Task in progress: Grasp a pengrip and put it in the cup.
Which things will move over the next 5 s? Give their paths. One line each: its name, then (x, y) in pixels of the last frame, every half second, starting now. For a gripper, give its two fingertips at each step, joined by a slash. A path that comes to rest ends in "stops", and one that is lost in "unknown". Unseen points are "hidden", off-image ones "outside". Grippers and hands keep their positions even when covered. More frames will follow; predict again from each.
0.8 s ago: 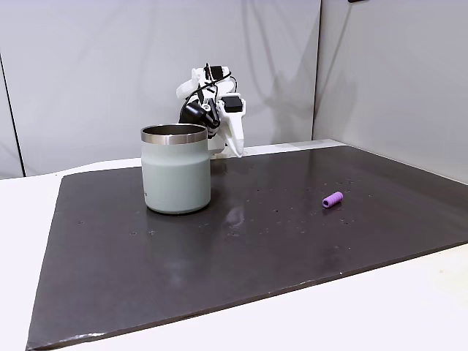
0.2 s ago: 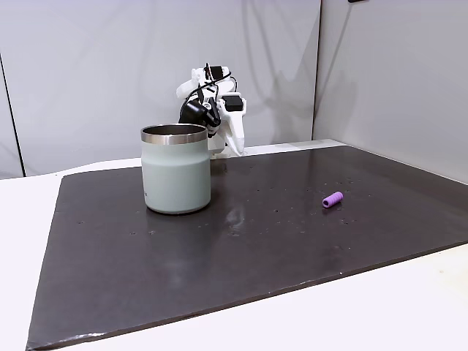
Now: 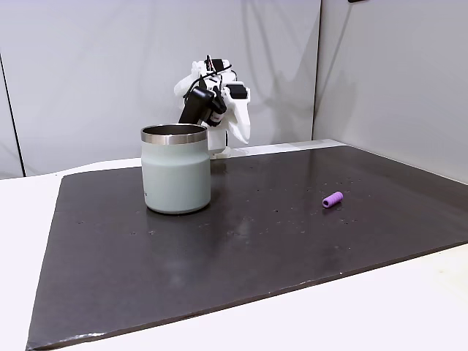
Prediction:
purple pen grip: (333, 200) (333, 200) (333, 200) (333, 200) (333, 200) (333, 200) (332, 199) (332, 199) (309, 152) (267, 122) (216, 110)
white robot gripper: (246, 143)/(248, 140) (259, 123)/(261, 120) (279, 118)/(284, 114) (297, 137)/(308, 133) (308, 171)/(325, 170) (316, 195)/(334, 195) (320, 198)/(333, 198) (325, 201)/(332, 200) (303, 153)/(309, 153) (261, 122)/(267, 122) (211, 111)/(215, 110)

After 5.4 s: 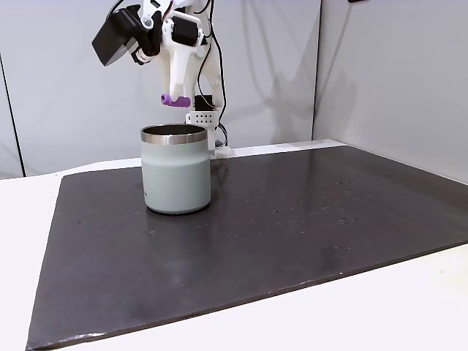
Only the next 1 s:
white robot gripper: (171, 102)/(174, 101) (167, 101)/(183, 91) (165, 103)/(179, 94)

